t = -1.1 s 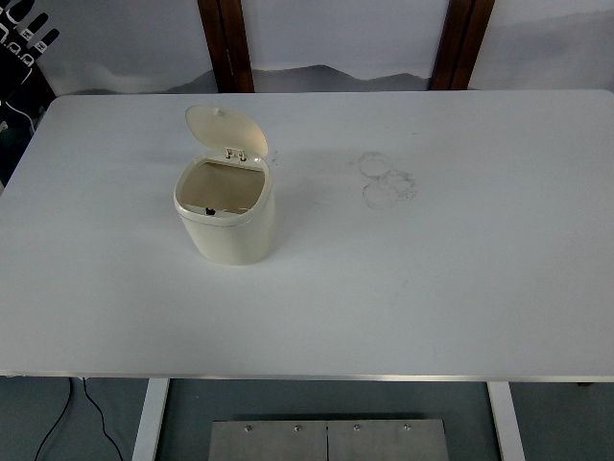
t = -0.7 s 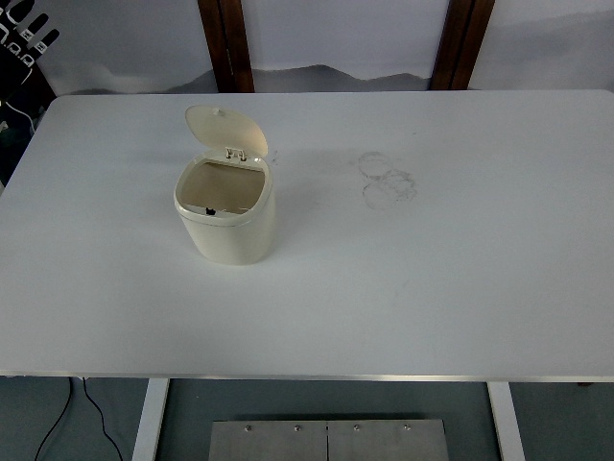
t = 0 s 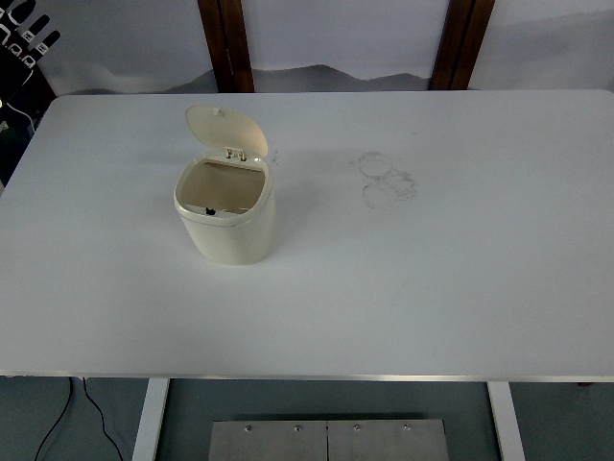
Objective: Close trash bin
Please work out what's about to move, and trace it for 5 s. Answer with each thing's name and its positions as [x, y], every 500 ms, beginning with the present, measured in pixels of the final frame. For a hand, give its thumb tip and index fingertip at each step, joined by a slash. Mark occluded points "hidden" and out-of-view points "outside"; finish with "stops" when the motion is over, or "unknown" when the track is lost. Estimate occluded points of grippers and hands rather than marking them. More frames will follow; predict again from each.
cream trash bin with hinged lid: [226, 192] [226, 192] [226, 192] [226, 192] [226, 192] [226, 192] [226, 193] [226, 196] [225, 202] stops
black and white robot hand: [34, 2]/[59, 34] [35, 2]/[59, 34] [54, 0]/[77, 32] [114, 1]/[126, 23] [178, 46]/[177, 38] [207, 106]/[199, 76] [212, 139]/[212, 101] [205, 161]/[220, 116] [201, 186]/[214, 139] [203, 206]/[208, 162] [200, 224]/[207, 178]

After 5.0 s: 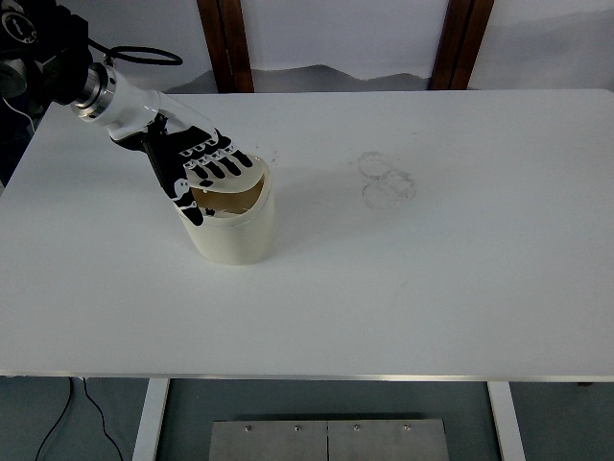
black and white robot hand: [201, 224]/[207, 178] [198, 230]/[203, 184] [191, 236]/[198, 192] [187, 241]/[193, 198] [186, 243]/[192, 201] [185, 245]/[189, 203] [184, 243]/[188, 201] [201, 202]/[204, 160] outside outside outside

